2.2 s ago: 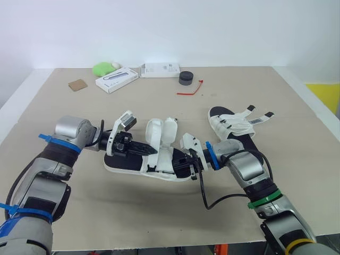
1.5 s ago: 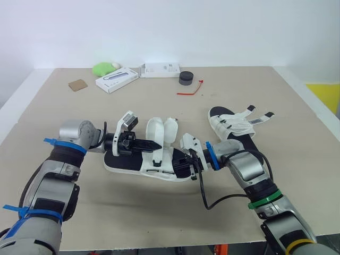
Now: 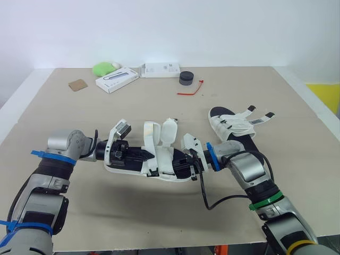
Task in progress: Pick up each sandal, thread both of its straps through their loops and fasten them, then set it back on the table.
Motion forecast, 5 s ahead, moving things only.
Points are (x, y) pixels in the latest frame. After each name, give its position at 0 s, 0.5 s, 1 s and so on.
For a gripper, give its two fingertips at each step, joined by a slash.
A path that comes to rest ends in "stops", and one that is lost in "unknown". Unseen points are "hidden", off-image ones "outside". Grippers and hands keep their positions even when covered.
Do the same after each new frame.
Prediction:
left gripper: (155, 156)/(153, 157) (157, 155)/(155, 156) (155, 160)/(153, 161) (154, 158)/(152, 159) (150, 159)/(148, 160) (149, 159)/(148, 159) (157, 153)/(155, 154) (152, 158)/(151, 159) (157, 159)/(156, 159) (161, 156)/(159, 157) (162, 155)/(160, 155)

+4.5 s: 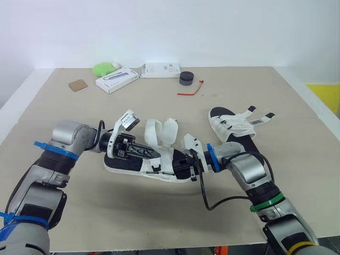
left gripper: (161, 156)/(159, 157) (162, 155)/(160, 155) (163, 154)/(161, 154) (163, 155)/(161, 155) (160, 160)/(158, 160) (159, 166)/(158, 166) (159, 175)/(159, 172) (160, 162)/(160, 154) (134, 179)/(138, 170) (143, 203)/(144, 184) (149, 203)/(149, 189)

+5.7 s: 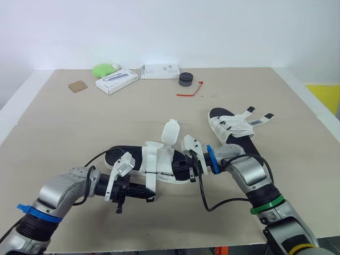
left gripper: (156, 195)/(155, 193) (160, 171)/(159, 171) (165, 148)/(164, 149) (170, 139)/(169, 141) (171, 138)/(170, 140) (170, 125)/(167, 138) (175, 118)/(167, 134) (182, 113)/(168, 129) (188, 108)/(169, 124) (184, 108)/(177, 114) (179, 126)/(177, 128)

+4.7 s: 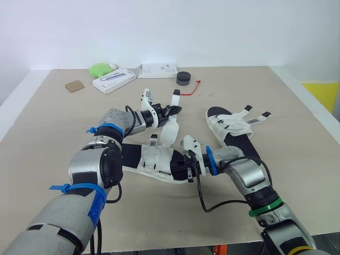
black and white strap sandal: (149, 159) (145, 164) (141, 169) (141, 170) (141, 171) (141, 170) (142, 170) stops
left gripper: (182, 108)/(180, 110) (177, 138)/(176, 139) (173, 168)/(172, 168) (164, 168)/(155, 193) (145, 186)/(136, 212) (151, 201)/(155, 215) (162, 195)/(162, 197) (163, 173)/(163, 175) (165, 165)/(165, 167) (166, 158)/(167, 159) (168, 153)/(168, 155)
right gripper: (167, 165)/(169, 172) (166, 168)/(168, 175) stops

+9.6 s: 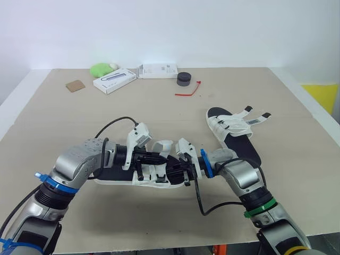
left gripper: (168, 160)/(167, 161) (171, 152)/(170, 154) (174, 145)/(173, 147) (174, 148)/(173, 149) (169, 155)/(168, 156) (173, 145)/(172, 147) (170, 153)/(169, 155) (166, 158)/(165, 159) (165, 164)/(164, 165) stops

